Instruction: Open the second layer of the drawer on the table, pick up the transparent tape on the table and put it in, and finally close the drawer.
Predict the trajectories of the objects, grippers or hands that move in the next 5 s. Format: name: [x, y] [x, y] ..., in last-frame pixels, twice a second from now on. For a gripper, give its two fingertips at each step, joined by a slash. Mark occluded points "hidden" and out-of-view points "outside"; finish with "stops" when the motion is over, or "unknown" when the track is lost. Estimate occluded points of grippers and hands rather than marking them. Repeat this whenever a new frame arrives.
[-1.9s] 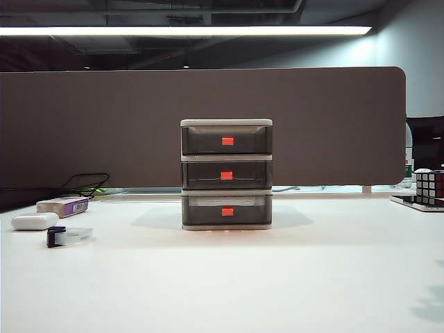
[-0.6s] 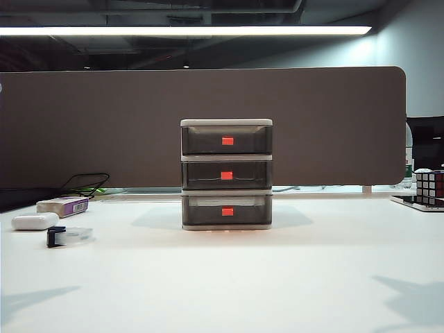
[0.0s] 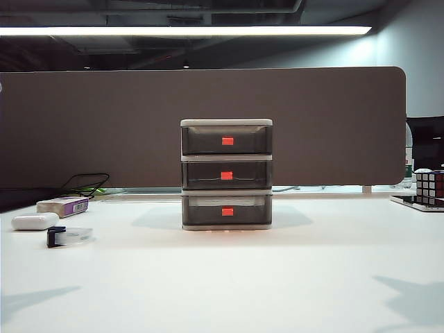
robot's left gripper: outside outside outside [47, 114]/[49, 113] [118, 148]/[121, 147] [235, 133]/[238, 132] [220, 169]/[245, 166] [206, 178]/[238, 177] [209, 174]/[241, 172] stops
robot's right gripper: outside outside outside [439, 56]/[439, 56] [365, 58]/[365, 58] [330, 58]/[330, 58] [325, 73]/[325, 73] [323, 82]/[323, 82] [323, 87]/[323, 87] stops

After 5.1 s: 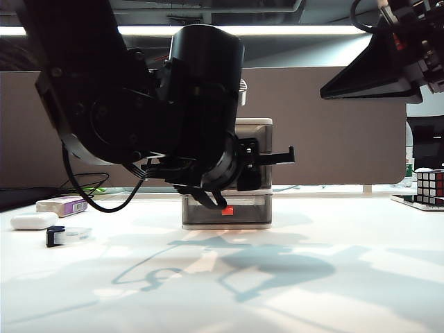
second drawer with red handle: [226, 175] [228, 175] [229, 174] [231, 174] [231, 174] [231, 174] [231, 174] [234, 173] [238, 170] [226, 176] [225, 176]
robot's left gripper: [215, 175]/[238, 174] [218, 174]/[235, 173] [222, 173]/[238, 172] [228, 178]/[232, 177] [228, 178]/[232, 178] [228, 178]/[232, 178] [228, 178]/[232, 178] [234, 176]/[238, 176] [239, 169]/[244, 170] [227, 176]/[231, 176] [224, 183]/[228, 183]
robot's right gripper: [323, 87]/[323, 87] [323, 87]/[323, 87] [323, 88]/[323, 88] [322, 88]/[322, 88] [262, 130]/[262, 130] [253, 118]/[253, 118] [256, 127]/[256, 127] [256, 126]/[256, 126] [253, 123]/[253, 123] stops

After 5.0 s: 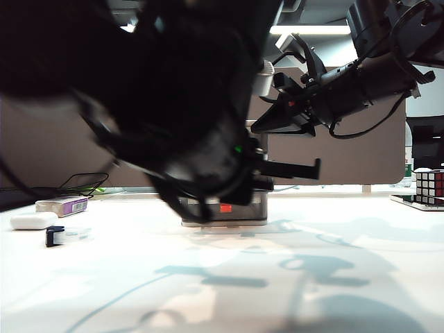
transparent tape in black dispenser: [69, 237] [69, 237] [69, 237] [69, 237] [69, 237] [69, 237] [72, 232] [82, 216] [151, 146] [187, 138] [203, 148]
robot's left gripper: [224, 183]/[228, 184] [122, 153]/[137, 153] [33, 167]/[83, 175] [35, 199]/[61, 210] [47, 236]/[69, 245] [61, 234]/[83, 242] [70, 236]/[87, 243] [87, 222]/[97, 222] [160, 137]/[169, 136] [199, 133]/[211, 133] [199, 135]/[222, 138]
robot's right gripper: [251, 125]/[251, 125] [247, 124]/[247, 124] [245, 127]/[245, 127] [245, 133]/[245, 133] [245, 133]/[245, 133] [245, 134]/[245, 134] [245, 135]/[245, 135] stops

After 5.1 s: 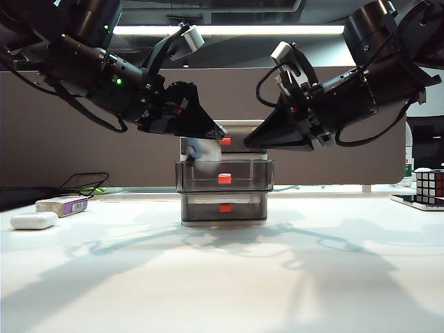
transparent tape in black dispenser: [203, 151] [207, 180] stops
robot's left gripper: [198, 135]/[223, 138] [190, 124]/[202, 122] [198, 169]/[199, 169] [212, 183]/[214, 183] [210, 176]/[211, 176] [203, 174]/[205, 174] [205, 169]/[207, 170] [116, 83]/[118, 82] [12, 69]/[15, 67] outside outside
robot's right gripper: [245, 138]/[245, 138] [242, 99]/[242, 99] [230, 59]/[230, 59] [223, 103]/[223, 103] [223, 112]/[223, 112] [223, 112]/[223, 112] [221, 108]/[221, 108] [266, 45]/[266, 45] [342, 79]/[342, 79] [428, 97]/[428, 97] outside

